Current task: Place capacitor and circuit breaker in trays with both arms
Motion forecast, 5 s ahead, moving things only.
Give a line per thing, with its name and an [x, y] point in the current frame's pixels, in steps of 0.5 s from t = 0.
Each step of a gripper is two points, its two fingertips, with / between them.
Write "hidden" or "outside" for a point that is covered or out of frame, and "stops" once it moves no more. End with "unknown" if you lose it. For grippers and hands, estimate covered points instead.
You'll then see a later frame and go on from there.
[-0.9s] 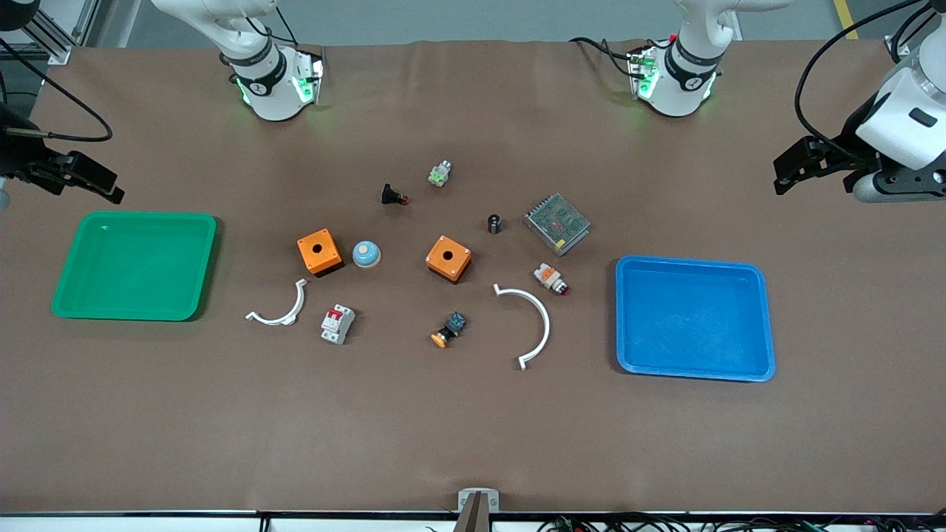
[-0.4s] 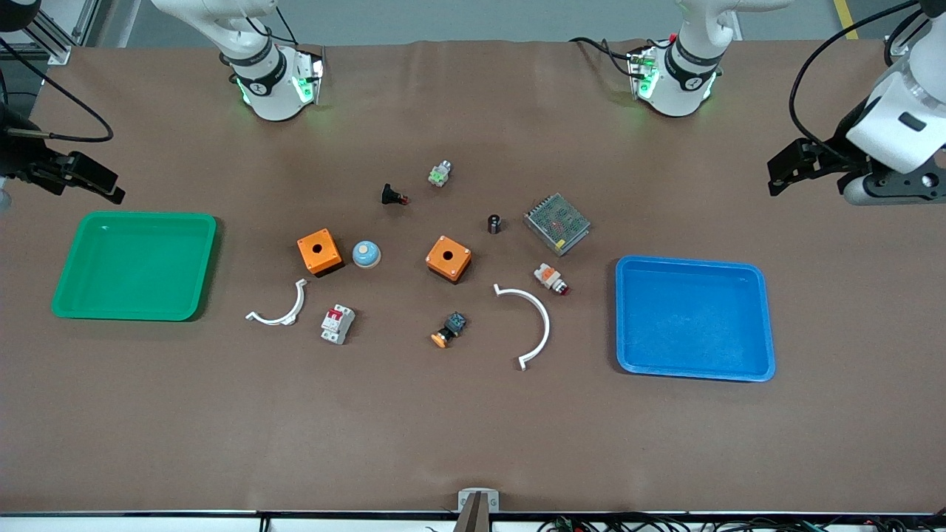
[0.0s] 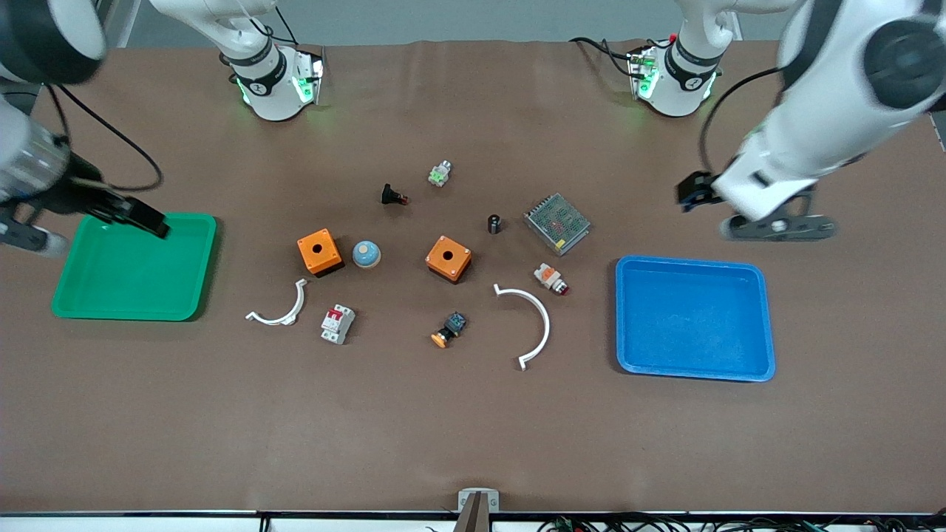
white and red circuit breaker: [337, 324] [337, 324] [337, 324] [335, 327] [281, 321] [187, 300] [160, 277] [163, 264] stops
small black cylindrical capacitor: [494, 223] [494, 223] hidden hidden hidden hidden hidden hidden hidden [709, 316] [709, 316]
robot's left gripper: [687, 208]/[744, 208] [562, 229]/[607, 220] [500, 232]/[533, 216] [486, 232]/[510, 217] [485, 228]/[500, 218] [506, 251]/[517, 243] [600, 286]/[613, 278] [694, 309]/[707, 302] [705, 317]/[717, 311] [704, 330]/[730, 318] [762, 315]/[811, 301]
robot's right gripper: [117, 220]/[166, 234] [237, 281]/[275, 300] [315, 306]/[350, 324] [334, 314]/[353, 322] [296, 314]/[312, 321] [175, 288]/[192, 290] [150, 264]/[166, 263] [147, 256]/[166, 253] [124, 272]/[164, 264] [88, 272]/[136, 262] [78, 241]/[132, 238]

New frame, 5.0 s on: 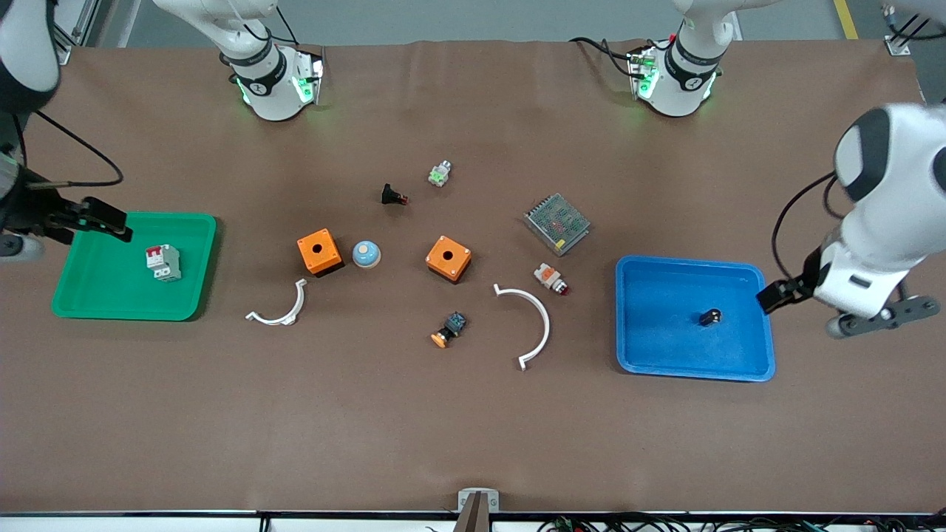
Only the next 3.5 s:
robot's left gripper: [766, 310]/[816, 297] [805, 231]/[870, 226] [808, 174]/[871, 172] [799, 168]/[862, 167] [797, 166]/[861, 165] [803, 162]/[869, 161] stops
robot's right gripper: [74, 239]/[128, 237] [43, 215]/[100, 221] [35, 210]/[93, 216] [23, 204]/[83, 210] [16, 204]/[76, 211] [12, 206]/[72, 213] [22, 200]/[81, 206] [29, 194]/[88, 199]

